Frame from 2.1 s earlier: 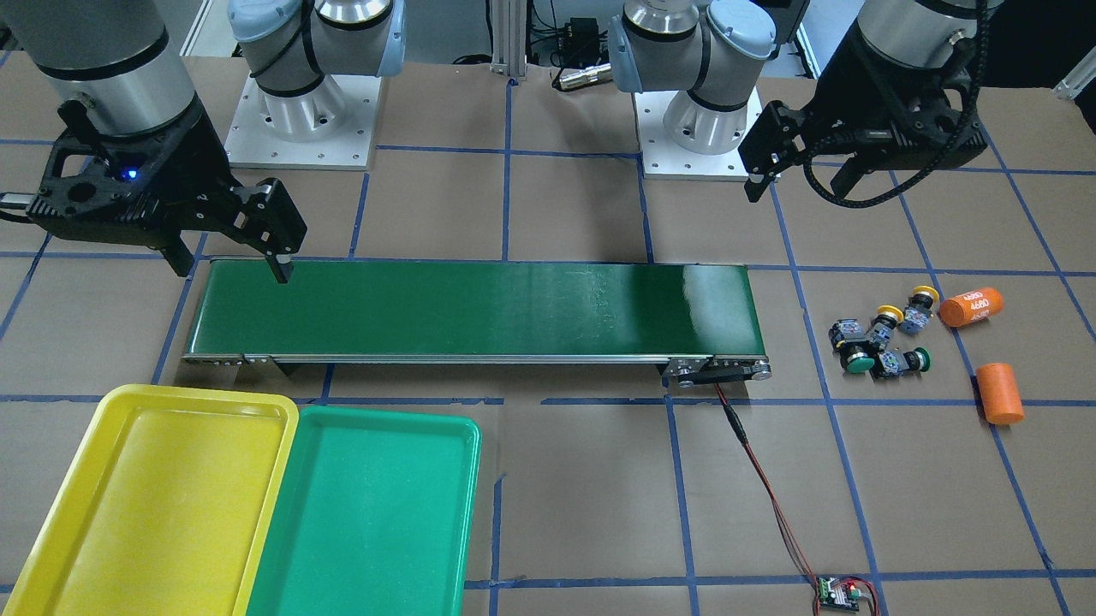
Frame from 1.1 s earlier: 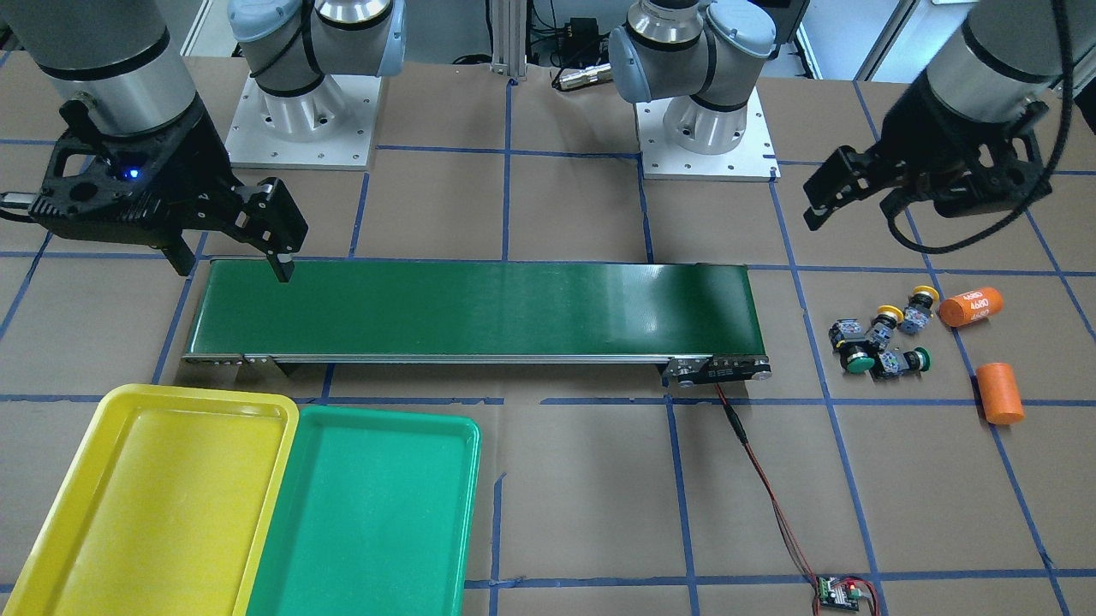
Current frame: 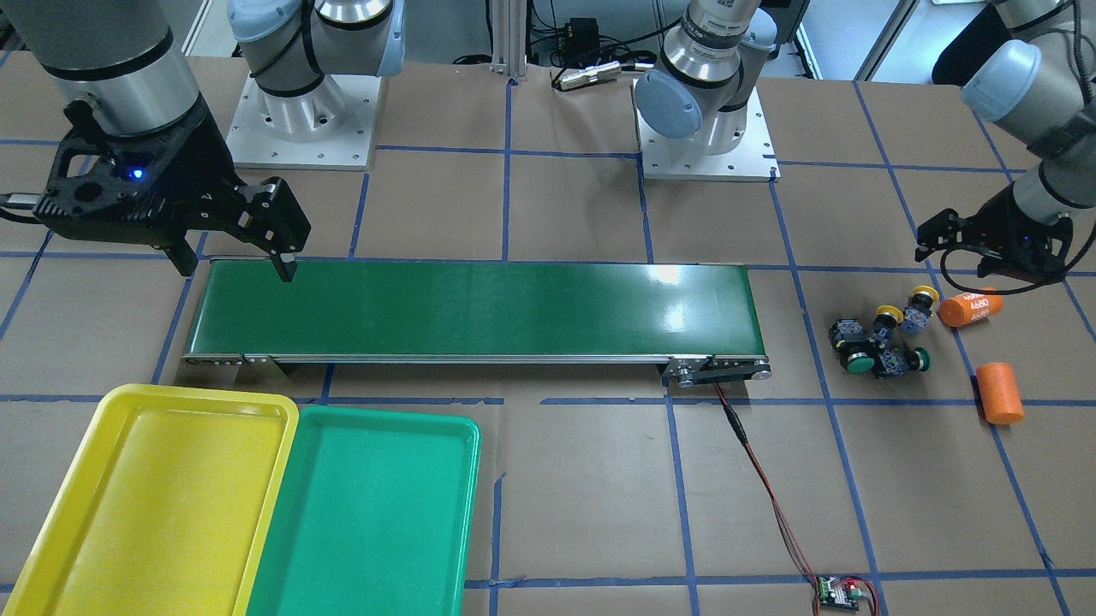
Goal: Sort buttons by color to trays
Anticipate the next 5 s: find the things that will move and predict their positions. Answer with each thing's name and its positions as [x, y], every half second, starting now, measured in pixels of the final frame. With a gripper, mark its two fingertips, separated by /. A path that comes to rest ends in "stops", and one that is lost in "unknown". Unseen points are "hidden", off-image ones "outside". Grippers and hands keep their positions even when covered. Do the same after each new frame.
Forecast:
yellow push button: [920, 310] [920, 310] [922, 314] [925, 318] [883, 319] [818, 313] [700, 288] [688, 291] [684, 298] [668, 303] [653, 304]
robot's left gripper: [975, 273]/[917, 259] [953, 311]/[903, 280] [945, 331]/[900, 298] [930, 333]/[908, 316] [929, 333]/[905, 316] [797, 336]/[782, 312] [680, 304]/[675, 282] [678, 311]/[679, 289] [675, 312]/[675, 290] [664, 320]/[663, 288] [689, 321]/[682, 274]

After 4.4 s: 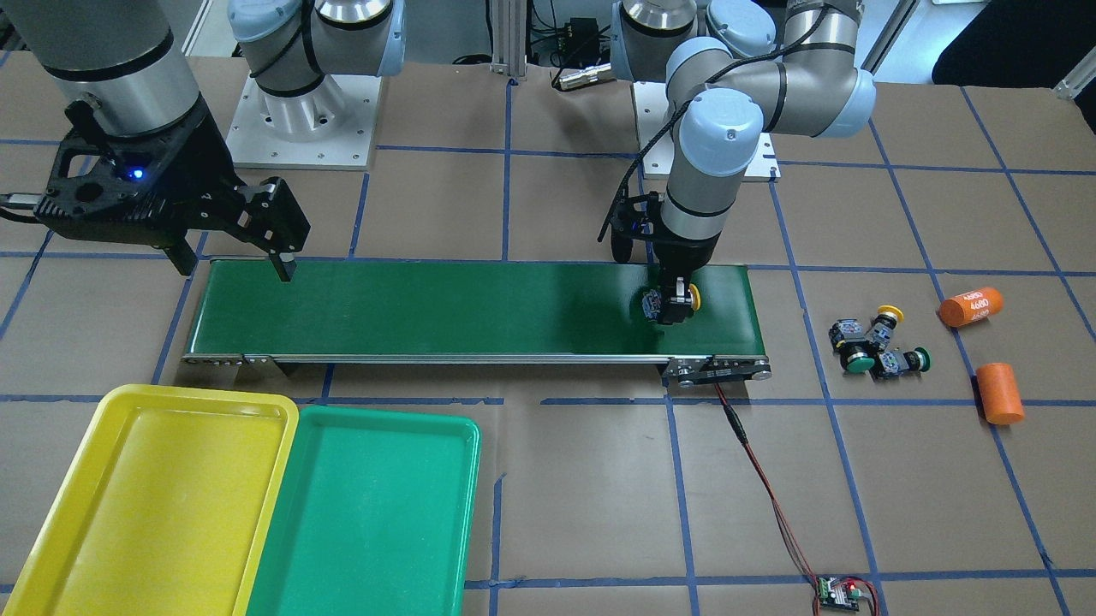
yellow push button: [670, 303] [655, 304] [640, 304] [624, 303] [609, 303] [595, 303] [580, 303] [565, 303] [550, 303] [535, 303] [519, 303]
green push button: [902, 361] [902, 361] [902, 361] [902, 361] [902, 361] [901, 360] [899, 359] [900, 363] [904, 363] [918, 351] [870, 308]
robot's left gripper: [664, 318]/[664, 290] [679, 321]/[674, 274] [814, 334]/[787, 286] [928, 345]/[892, 296] [948, 374]/[914, 325] [943, 401]/[911, 352] [918, 396]/[889, 347] [898, 387]/[871, 339] [890, 388]/[865, 347] [910, 371]/[895, 350] [877, 325]/[862, 304]
robot's right gripper: [287, 275]/[196, 269] [288, 275]/[197, 269] [288, 274]/[197, 268] [289, 273]/[198, 269] [287, 277]/[195, 272] [278, 274]/[186, 267] [281, 272]/[188, 266] [291, 247]/[198, 243] [319, 218]/[226, 240] [302, 211]/[220, 252] [289, 211]/[225, 264]

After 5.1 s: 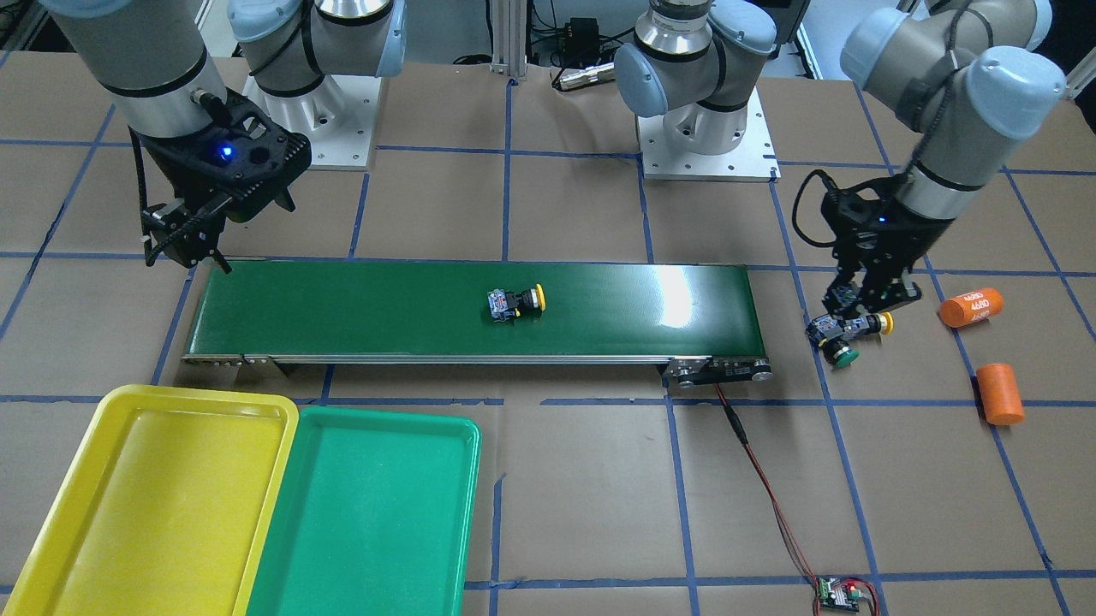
yellow push button: [515, 303] [501, 303] [487, 303] [472, 303] [457, 303] [442, 303] [426, 303] [410, 303] [395, 303] [381, 302] [366, 301]
green push button: [855, 296] [765, 296] [681, 296] [677, 301] [672, 306] [668, 311] [653, 311] [638, 311] [622, 311] [606, 311] [591, 311]
robot's left gripper: [845, 316]/[831, 294] [690, 292]/[681, 270] [673, 314]/[665, 293] [691, 320]/[682, 298] [709, 328]/[686, 283] [847, 289]/[809, 239] [938, 286]/[903, 235] [898, 339]/[870, 289] [864, 345]/[840, 297] [862, 345]/[839, 304] [861, 340]/[851, 323]
robot's right gripper: [287, 210]/[227, 265] [278, 208]/[229, 269] [275, 207]/[233, 270] [276, 214]/[241, 277] [272, 232]/[257, 296] [287, 258]/[283, 316] [315, 260]/[300, 317] [330, 272]/[318, 331] [339, 268]/[336, 326] [346, 265]/[346, 322] [351, 272]/[352, 328]

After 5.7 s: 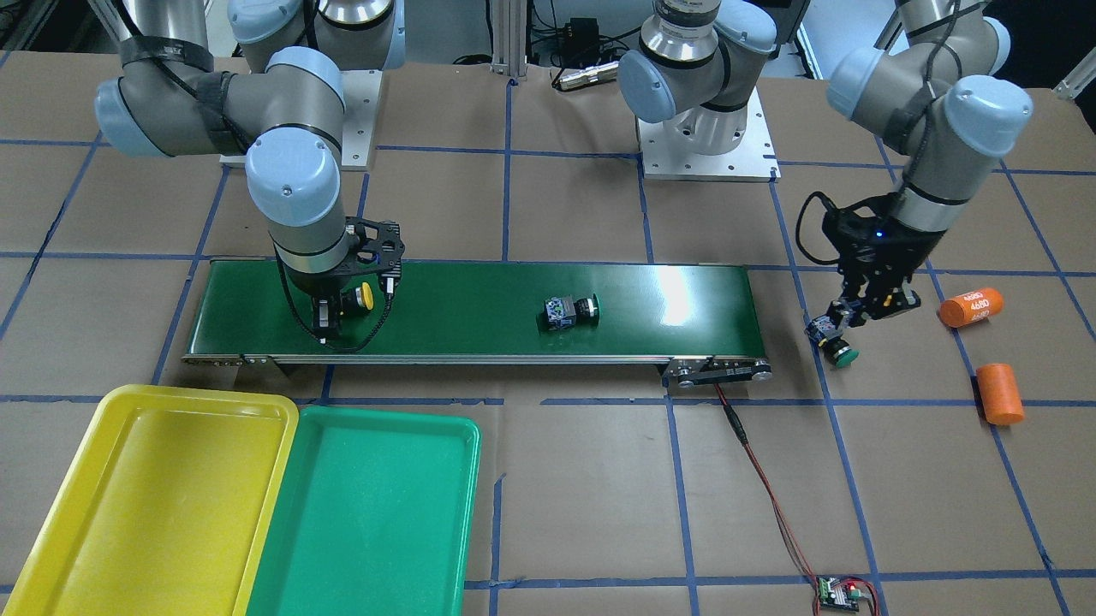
yellow push button: [346, 303] [333, 303] [293, 326] [201, 394] [181, 456] stops
green push button: [570, 311] [556, 311] [541, 311] [527, 311] [511, 311] [496, 311] [481, 311] [467, 311] [452, 310] [438, 310] [424, 310]
yellow push button: [860, 308] [764, 300] [693, 296] [673, 300] [656, 301] [642, 301] [627, 301] [612, 301] [598, 301] [583, 301] [569, 301]
green push button: [832, 341] [832, 341] [832, 341] [832, 341] [832, 341] [832, 341] [832, 341] [832, 341] [832, 341] [817, 336] [781, 323]
robot's left gripper: [854, 325]/[843, 308] [741, 316]/[736, 298] [681, 306]/[677, 288] [693, 317]/[678, 275] [796, 318]/[761, 267] [862, 322]/[804, 287] [869, 313]/[811, 308] [855, 304]/[807, 319] [851, 321]/[805, 336] [843, 335]/[820, 342] [852, 326]/[831, 332]
robot's right gripper: [336, 285]/[336, 330] [312, 286]/[312, 315] [281, 304]/[279, 330] [188, 366]/[174, 396] [159, 428]/[136, 472] [175, 394]/[138, 463] [221, 304]/[191, 372] [287, 264]/[270, 326] [337, 261]/[325, 320] [382, 264]/[373, 319] [391, 273]/[382, 327]

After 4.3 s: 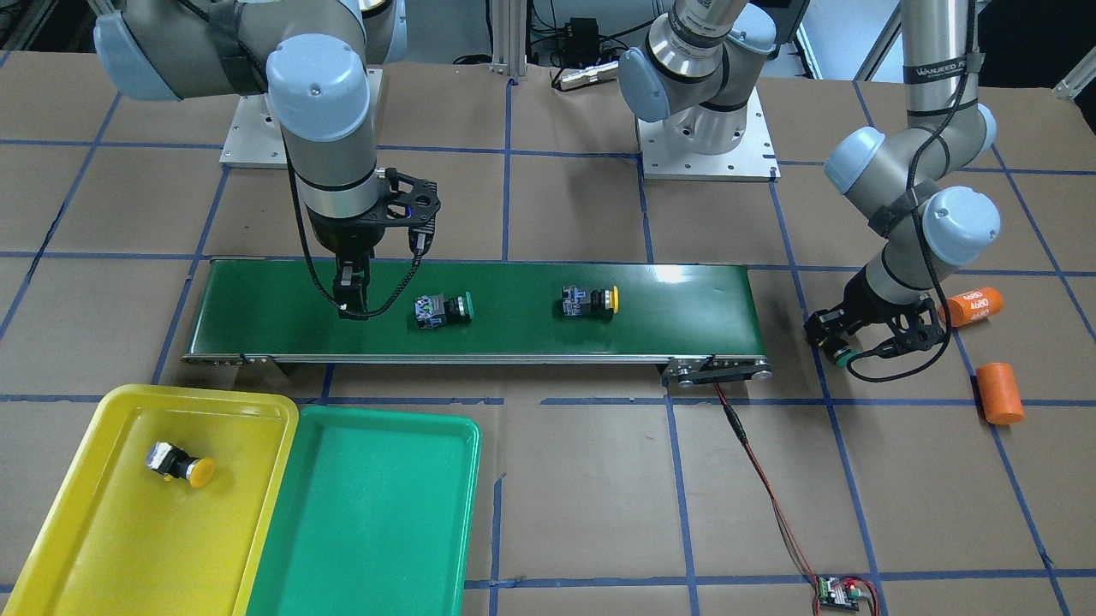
green push button: [444, 310] [430, 310] [415, 310] [401, 310] [378, 322] [354, 336] [351, 440] [356, 465] [360, 481] [365, 495] [365, 495]
yellow push button: [589, 301] [575, 301] [560, 301] [545, 301] [531, 301] [517, 301] [503, 301] [488, 301] [472, 301] [457, 301] [443, 301]
green push button: [832, 341] [796, 328] [759, 316] [723, 304] [698, 307] [675, 311] [667, 315] [653, 314] [638, 314] [623, 313] [607, 313]
robot's left gripper: [847, 330]/[810, 341] [847, 334]/[826, 339] [838, 309]/[818, 318] [730, 299]/[713, 313] [666, 298]/[654, 315] [675, 304]/[664, 321] [670, 288]/[651, 317] [735, 262]/[697, 298] [879, 248]/[832, 264] [952, 236]/[906, 237] [987, 248]/[935, 233]
robot's right gripper: [368, 259]/[361, 316] [389, 268]/[380, 322] [394, 282]/[387, 336] [392, 284]/[387, 335] [380, 290]/[377, 327] [355, 325]/[351, 352] [347, 427]/[341, 457] [350, 450]/[342, 492] [350, 393]/[338, 454] [358, 297]/[349, 358] [385, 266]/[382, 323]

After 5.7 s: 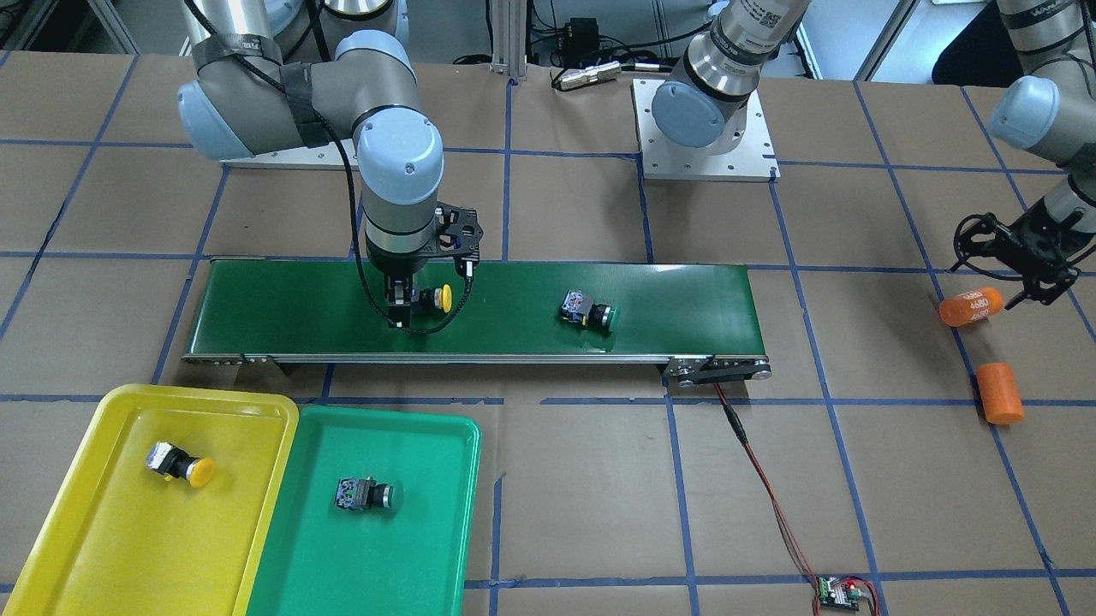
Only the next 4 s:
yellow push button: [425, 301] [392, 317] [360, 333] [316, 368] [262, 421] [207, 474] stops
green push button: [586, 313] [572, 313] [558, 313] [544, 313] [531, 313] [517, 313] [502, 312] [486, 311] [471, 311]
orange cylinder with white print: [971, 306] [969, 304] [967, 302] [933, 302] [869, 302] [804, 303] [744, 296] [702, 293] [696, 299]
robot's left gripper: [1003, 305]/[954, 270] [991, 313]/[947, 276] [978, 309]/[950, 287] [985, 307]/[960, 287] [947, 319]/[925, 295] [823, 320]/[815, 293] [739, 308]/[734, 282] [721, 311]/[715, 286] [716, 313]/[709, 285]
robot's right gripper: [396, 262]/[397, 317] [393, 274]/[394, 314] [371, 299]/[370, 319] [261, 383]/[253, 408] [206, 429]/[186, 471] [233, 341]/[201, 412] [282, 250]/[267, 310] [306, 244]/[298, 302] [341, 258]/[332, 315]

